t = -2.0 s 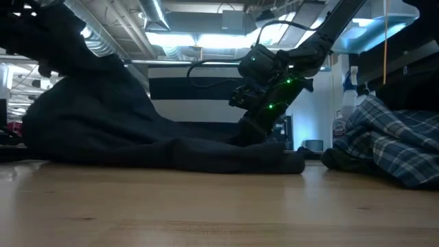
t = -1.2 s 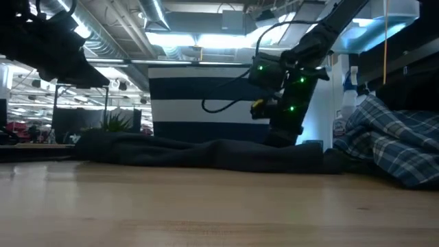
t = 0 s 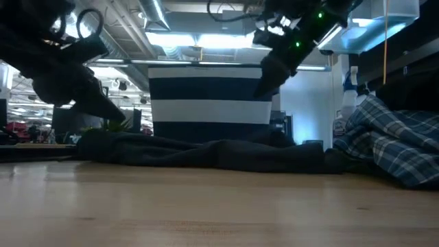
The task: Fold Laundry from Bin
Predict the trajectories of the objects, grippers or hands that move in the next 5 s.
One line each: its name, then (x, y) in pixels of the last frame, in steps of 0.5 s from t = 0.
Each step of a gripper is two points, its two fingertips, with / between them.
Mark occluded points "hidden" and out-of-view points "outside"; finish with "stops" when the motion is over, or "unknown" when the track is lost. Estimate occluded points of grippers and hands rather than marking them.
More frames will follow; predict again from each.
dark drawstring sweatpants: (209, 152) (209, 152) (209, 152) (207, 153) (209, 154) (213, 154) (213, 154) (213, 154) (209, 155) (174, 157) (151, 159)
robot's left gripper: (122, 117)/(123, 119) (127, 124)/(128, 126) (126, 131)/(127, 132) (114, 155)/(115, 158) (104, 152)/(105, 153) (121, 110)/(122, 109) (129, 99)/(130, 99) (139, 122)/(139, 122) (128, 152)/(128, 152) (93, 149)/(93, 149) (83, 107)/(83, 107)
robot's right gripper: (253, 94)/(257, 91) (243, 81)/(243, 85) (258, 136)/(258, 135) (289, 160)/(289, 160) (321, 165)/(321, 164) (305, 140)/(305, 140) (234, 99)/(234, 100) (272, 123)/(272, 123) (293, 156)/(293, 156) (264, 148)/(264, 148) (272, 137)/(272, 137)

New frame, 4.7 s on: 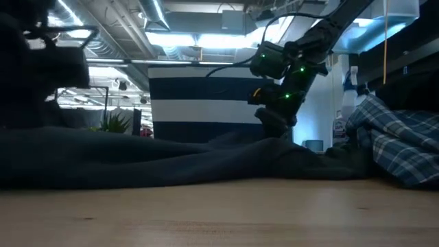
dark drawstring sweatpants: (154, 158) (149, 159) (143, 159) (137, 159) (139, 161) (137, 159) (138, 159) (185, 157) (196, 156) stops
robot's left gripper: (49, 148)/(49, 148) (110, 75)/(110, 75) (106, 127)/(106, 127) (62, 166)/(62, 166) (72, 118)/(72, 118) (97, 135)/(97, 135) (72, 163)/(72, 163) (85, 155)/(85, 155) (107, 115)/(107, 115) (111, 71)/(111, 71) (104, 88)/(65, 96)
robot's right gripper: (260, 146)/(260, 146) (276, 128)/(276, 128) (298, 143)/(298, 143) (284, 167)/(284, 167) (257, 151)/(257, 151) (264, 129)/(264, 129) (284, 157)/(284, 157) (264, 151)/(264, 151) (265, 111)/(265, 111) (253, 77)/(253, 77) (238, 54)/(235, 60)

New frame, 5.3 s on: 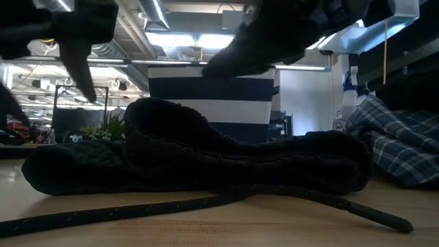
dark drawstring sweatpants: (196, 156) (196, 156) (206, 154) (215, 145) (222, 140) (221, 147) (215, 147) (214, 146) (214, 146) (220, 150) (223, 151)
robot's left gripper: (89, 93)/(26, 111) (104, 119)/(47, 148) (111, 125)/(54, 158) (142, 109)/(104, 145) (152, 89)/(120, 123) (161, 68)/(130, 97) (120, 78)/(69, 109) (121, 109)/(76, 147) (121, 108)/(85, 152) (150, 110)/(134, 147) (164, 124)/(148, 159)
robot's right gripper: (211, 56)/(207, 64) (174, 79)/(171, 85) (165, 111)/(169, 107) (152, 89)/(152, 89) (158, 78)/(158, 78) (150, 84)/(151, 84) (154, 89)/(155, 89) (154, 90)/(155, 90) (159, 97)/(159, 97) (152, 113)/(152, 113) (137, 105)/(138, 105)

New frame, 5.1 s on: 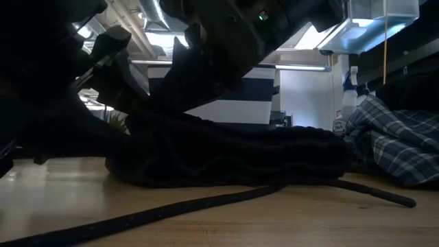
dark drawstring sweatpants: (223, 151) (224, 149) (218, 142) (213, 129) (210, 124) (211, 125) (209, 125) (206, 123) (195, 93) (168, 79) (165, 88)
robot's left gripper: (164, 125)/(149, 157) (157, 143)/(155, 146) (160, 117)/(158, 120) (163, 97)/(161, 100) (168, 68)/(168, 69) (172, 84)/(171, 85) (173, 84)/(172, 86) (171, 86)/(171, 88) (148, 25)/(147, 25) outside (87, 41)/(88, 39)
robot's right gripper: (138, 105)/(138, 105) (149, 94)/(149, 94) (210, 30)/(207, 29) (295, 81)/(291, 77) (349, 125)/(325, 115) (337, 156)/(304, 123) (310, 177)/(278, 123) (293, 161)/(279, 137) (291, 73)/(290, 71) outside (224, 38)/(225, 39)

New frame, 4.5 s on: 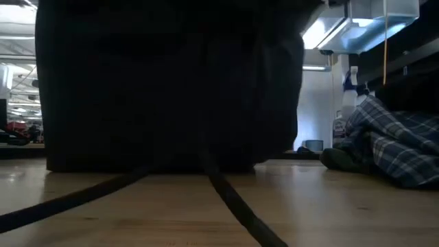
dark drawstring sweatpants: (168, 79) (165, 88) (163, 97) (157, 105) (146, 103) (158, 97) (144, 135) (148, 143) (197, 141) (252, 148) (245, 150)
robot's left gripper: outside (87, 41)/(88, 39) (82, 65)/(81, 63) (109, 61)/(108, 59) (81, 27)/(78, 23) outside (80, 74)/(80, 72) (111, 121)/(111, 120) (134, 102)/(134, 101) (140, 116)/(141, 112) (157, 90)/(158, 81)
robot's right gripper: outside (224, 38)/(225, 39) (233, 38)/(233, 40) (236, 55)/(236, 56) (220, 70)/(221, 72) outside (214, 89)/(215, 90) (222, 134)/(223, 135) (256, 102)/(256, 103) (302, 133)/(303, 133) (294, 133)/(295, 133)

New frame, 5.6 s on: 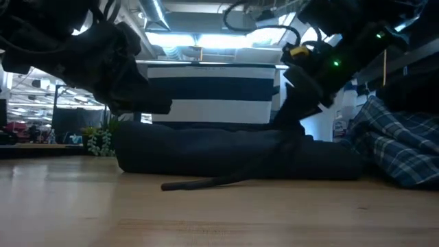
dark drawstring sweatpants: (237, 152) (237, 152) (237, 152) (237, 152) (237, 152) (235, 151) (233, 152) (234, 155) (236, 158) (239, 156) (250, 132)
navy and white striped bin: (211, 110) (211, 110) (211, 110) (211, 110) (211, 110) (211, 110) (211, 110) (212, 110) (212, 110) (214, 109) (217, 93)
robot's left gripper: (168, 109)/(169, 103) (166, 101)/(163, 94) (170, 81)/(160, 81) (208, 105)/(194, 115) (215, 130)/(204, 159) (209, 151)/(201, 171) (201, 169)/(201, 170) (161, 173)/(160, 174) (156, 172)/(155, 172) (132, 161)/(131, 161) (109, 111)/(107, 111)
robot's right gripper: (272, 120)/(279, 120) (256, 88)/(260, 95) (299, 100)/(281, 100) (281, 113)/(271, 105) (275, 111)/(269, 101) (271, 105)/(268, 93) (259, 60)/(266, 54) (232, 39)/(241, 37) (240, 77)/(244, 75) (244, 75)/(244, 75) (254, 39)/(254, 39)

